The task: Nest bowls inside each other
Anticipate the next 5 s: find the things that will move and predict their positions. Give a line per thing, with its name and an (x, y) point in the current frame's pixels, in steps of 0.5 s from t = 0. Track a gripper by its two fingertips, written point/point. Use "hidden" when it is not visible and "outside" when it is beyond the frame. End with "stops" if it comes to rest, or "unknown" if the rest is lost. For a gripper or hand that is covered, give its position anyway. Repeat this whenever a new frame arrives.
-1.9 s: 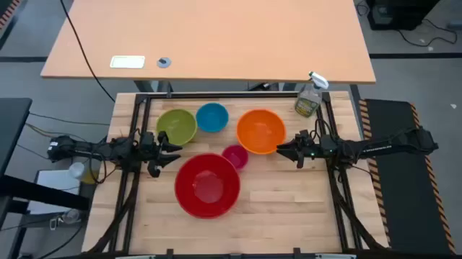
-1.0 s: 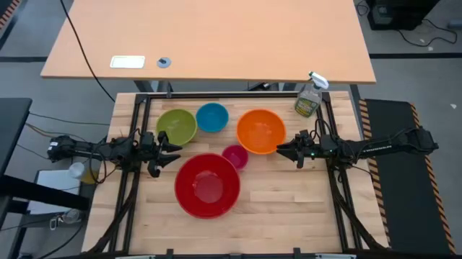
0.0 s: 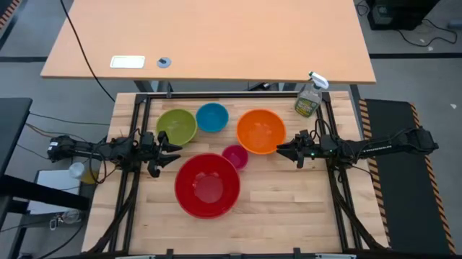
orange bowl: (261, 132) (261, 132) (261, 132) (261, 132) (261, 132) (262, 133) (263, 136) (264, 138) (263, 136) (242, 154) (222, 172)
robot's left gripper: (182, 149)/(180, 156) (176, 141)/(175, 148) (162, 130)/(158, 137) (157, 125)/(152, 131) (156, 114)/(153, 117) (163, 115)/(162, 118) (165, 115)/(167, 119) (172, 119)/(175, 123) (179, 124)/(183, 128) (176, 116)/(181, 120) (173, 111)/(178, 114)
robot's right gripper: (277, 150)/(277, 147) (277, 150)/(277, 147) (287, 122)/(287, 121) (279, 121)/(280, 119) (284, 127)/(290, 124) (278, 131)/(285, 128) (278, 132)/(282, 131) (278, 131)/(278, 131) (274, 129)/(274, 129) (247, 130)/(247, 130) (218, 151)/(218, 151)

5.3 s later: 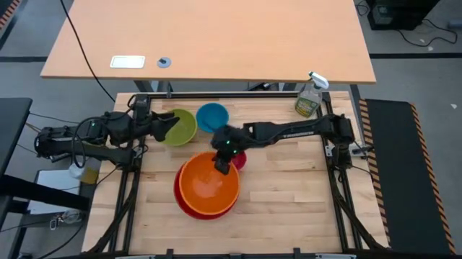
green bowl: (176, 127) (176, 127) (176, 127) (176, 127) (176, 127) (176, 128) (176, 131) (178, 132) (183, 130) (194, 135) (208, 175)
robot's left gripper: (175, 114)/(179, 118) (177, 123)/(181, 129) (171, 132)/(177, 137) (157, 133)/(167, 135) (155, 133)/(163, 133) (157, 137)/(165, 136) (161, 138)/(164, 137) (163, 137)/(163, 137) (169, 126)/(169, 126) (184, 129)/(184, 129) (197, 164)/(197, 164)
robot's right gripper: (213, 161)/(213, 160) (215, 166)/(216, 165) (212, 165)/(215, 160) (218, 156)/(222, 150) (223, 140)/(226, 133) (225, 138)/(228, 131) (225, 138)/(228, 130) (226, 138)/(229, 131) (236, 131)/(239, 124) (247, 118)/(251, 112) (253, 117)/(258, 111)

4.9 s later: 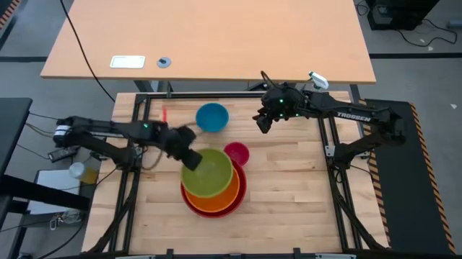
green bowl: (207, 173) (212, 184) stops
robot's left gripper: (196, 159)/(197, 159) (198, 174)/(198, 174) (196, 175)/(202, 177) (194, 171)/(202, 175) (201, 150)/(208, 155) (201, 127)/(208, 129) (191, 114)/(199, 112) (194, 121)/(202, 120) (198, 121)/(200, 121) (201, 118)/(201, 118) (204, 114)/(204, 114)
robot's right gripper: (253, 118)/(257, 112) (253, 117)/(257, 112) (249, 117)/(253, 111) (249, 118)/(252, 113) (248, 120)/(252, 114) (247, 122)/(251, 117) (246, 125)/(249, 119) (242, 125)/(246, 120) (242, 125)/(246, 119) (242, 127)/(246, 121) (249, 124)/(252, 119)

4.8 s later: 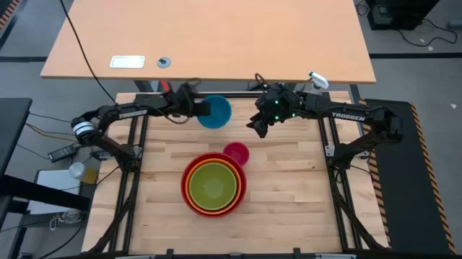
blue bowl: (214, 112) (215, 134) (216, 152) (216, 170) (217, 188) stops
small magenta bowl: (236, 155) (236, 155) (236, 155) (236, 155) (236, 155) (236, 155) (237, 154) (240, 153) (242, 153) (244, 152) (246, 144)
robot's left gripper: (202, 111)/(202, 111) (205, 128)/(205, 128) (205, 164)/(205, 164) (198, 175)/(199, 175) (203, 177)/(205, 178) (202, 172)/(210, 175) (205, 160)/(212, 163) (203, 154)/(210, 158) (203, 153)/(210, 157) (202, 150)/(208, 155) (199, 143)/(205, 148)
robot's right gripper: (246, 126)/(249, 121) (250, 125)/(253, 120) (251, 128)/(254, 123) (248, 129)/(252, 124) (247, 132)/(251, 127) (247, 143)/(250, 137) (244, 149)/(247, 144) (244, 151)/(246, 147) (244, 150)/(244, 149) (245, 147)/(245, 147) (248, 137)/(248, 137)

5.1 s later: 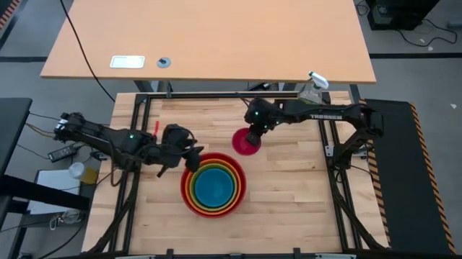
small magenta bowl: (246, 142) (235, 157) (225, 173) (215, 189) stops
robot's left gripper: (198, 141)/(204, 147) (196, 138)/(200, 147) (194, 134)/(197, 142) (194, 134)/(197, 142) (196, 135)/(198, 143) (194, 135)/(197, 143) (185, 127)/(188, 136) (183, 126)/(184, 133) (175, 126)/(175, 130) (174, 129)/(173, 131) (177, 131)/(178, 133)
robot's right gripper: (247, 134)/(248, 134) (235, 143)/(235, 143) (220, 171)/(220, 170) (216, 178)/(216, 177) (216, 176)/(217, 174) (218, 172)/(220, 166) (222, 156)/(224, 149) (241, 132)/(244, 127) (264, 125)/(265, 122) (271, 129)/(272, 128) (277, 132)/(276, 131)

